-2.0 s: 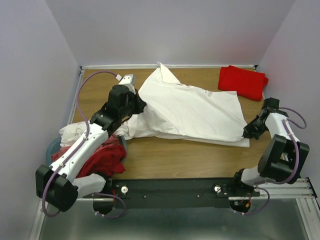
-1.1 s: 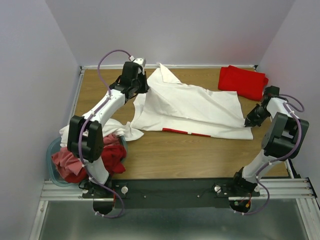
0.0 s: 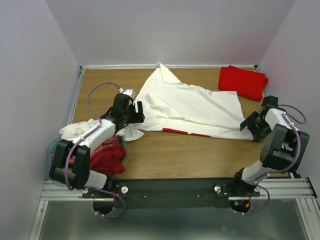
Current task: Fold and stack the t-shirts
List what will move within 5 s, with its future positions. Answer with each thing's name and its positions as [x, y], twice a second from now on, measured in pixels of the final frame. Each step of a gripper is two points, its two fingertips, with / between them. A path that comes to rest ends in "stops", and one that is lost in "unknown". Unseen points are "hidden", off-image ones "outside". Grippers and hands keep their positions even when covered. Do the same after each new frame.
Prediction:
white t-shirt with red print: [189, 109] [189, 109] [189, 109] [185, 110] [183, 111] stops
robot's left gripper: [131, 117]/[144, 116] [135, 118]/[144, 117] [140, 120]/[140, 120] [130, 118]/[130, 118] [126, 119]/[126, 119] [124, 120]/[124, 120] [118, 120]/[128, 118] [119, 108]/[132, 106] [134, 113]/[147, 111] [144, 119]/[154, 118] [146, 120]/[151, 120]
robot's right gripper: [242, 131]/[252, 141] [241, 130]/[251, 140] [242, 131]/[251, 141] [244, 130]/[253, 141] [242, 136]/[251, 146] [241, 135]/[249, 144] [237, 130]/[244, 138] [234, 128]/[242, 136] [235, 120]/[243, 128] [238, 114]/[245, 123] [236, 117]/[244, 125]

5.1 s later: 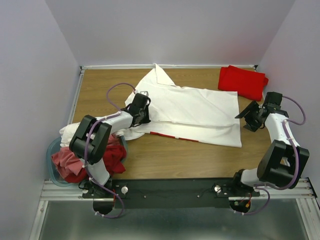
robot's left gripper: [147, 119]/[149, 119] [153, 107]/[153, 107] [161, 99]/[161, 99] [165, 95]/[174, 99] [159, 95]/[173, 99] [150, 104]/[164, 107] [161, 96]/[174, 99] [159, 98]/[172, 101] [155, 122]/[168, 123] [158, 123]/[172, 124] [160, 128]/[174, 130]
robot's right gripper: [236, 118]/[244, 126] [236, 118]/[243, 127] [235, 119]/[242, 127] [234, 119]/[242, 128] [234, 120]/[242, 129] [232, 127]/[240, 136] [232, 127]/[241, 136] [233, 130]/[241, 139] [233, 134]/[241, 143] [235, 136]/[240, 142] [237, 139]/[237, 139]

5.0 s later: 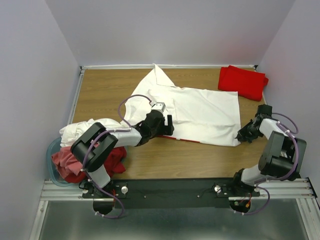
white t-shirt with red print: [182, 112] [183, 117] [186, 121] [187, 123] [186, 124] [185, 125] [186, 131] stops
robot's left gripper: [160, 128]/[173, 129] [158, 135]/[172, 136] [155, 138]/[169, 138] [150, 116]/[164, 115] [149, 119]/[163, 118] [146, 125]/[159, 123] [145, 131]/[160, 129] [150, 98]/[165, 98] [151, 94]/[165, 94] stops
robot's right gripper: [237, 139]/[237, 139] [237, 145]/[237, 145] [238, 141]/[243, 147] [226, 124]/[235, 132] [208, 137]/[218, 143] [208, 140]/[217, 147] [211, 143]/[221, 151] [227, 110]/[235, 116] [236, 108]/[242, 112] [238, 111]/[242, 114] [240, 112]/[240, 112]

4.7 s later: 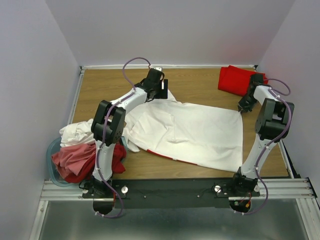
white t-shirt with red print: [186, 132] [186, 132] [186, 132] [186, 132] [186, 132] [186, 133] [186, 135] [187, 137] stops
robot's left gripper: [152, 95]/[165, 95] [154, 96]/[163, 97] [156, 95]/[162, 96] [158, 96]/[160, 96] [160, 91]/[160, 91] [156, 94]/[156, 94] [157, 107]/[157, 107] [156, 113]/[156, 113] [154, 120]/[154, 120] [151, 130]/[151, 130] [140, 130]/[156, 130]
robot's right gripper: [240, 112]/[241, 112] [240, 112]/[240, 112] [240, 112]/[240, 112] [240, 112]/[240, 112] [241, 112]/[241, 112] [245, 113]/[245, 113] [245, 125]/[245, 125] [246, 130]/[246, 130] [247, 133]/[247, 133] [247, 137]/[247, 137] [245, 127]/[257, 137]

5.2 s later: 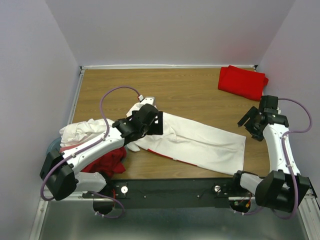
white t-shirt with red print: [188, 140] [188, 140] [189, 137] [190, 130] stops
robot's left gripper: [146, 127]/[162, 128] [160, 119]/[175, 121] [160, 118]/[175, 120] [158, 104]/[173, 105] [152, 109]/[167, 109] [150, 110]/[165, 110] [146, 111]/[162, 111] [144, 115]/[159, 115] [142, 116]/[158, 116] [140, 118]/[155, 118] [139, 117]/[154, 118]
robot's right gripper: [240, 126]/[252, 136] [230, 132]/[241, 142] [230, 130]/[240, 139] [232, 112]/[242, 121] [230, 105]/[239, 114] [221, 113]/[231, 120] [222, 116]/[232, 123] [221, 120]/[232, 128] [223, 115]/[234, 124] [227, 111]/[238, 119] [228, 124]/[240, 131]

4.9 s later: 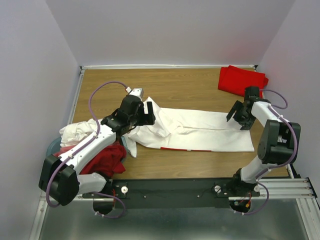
robot's left gripper: [139, 117]/[154, 117] [139, 118]/[154, 118] [138, 119]/[153, 119] [140, 120]/[151, 120] [139, 118]/[147, 118] [143, 118]/[148, 118] [145, 118]/[145, 118] [143, 116]/[143, 116] [140, 122]/[140, 122] [140, 131]/[140, 131] [140, 136]/[140, 136]
robot's right gripper: [228, 121]/[240, 129] [229, 127]/[241, 134] [230, 123]/[242, 130] [230, 120]/[242, 128] [225, 117]/[237, 125] [224, 119]/[236, 127] [224, 120]/[236, 128] [223, 122]/[235, 130] [222, 123]/[234, 130] [207, 125]/[219, 131] [171, 137]/[181, 139]

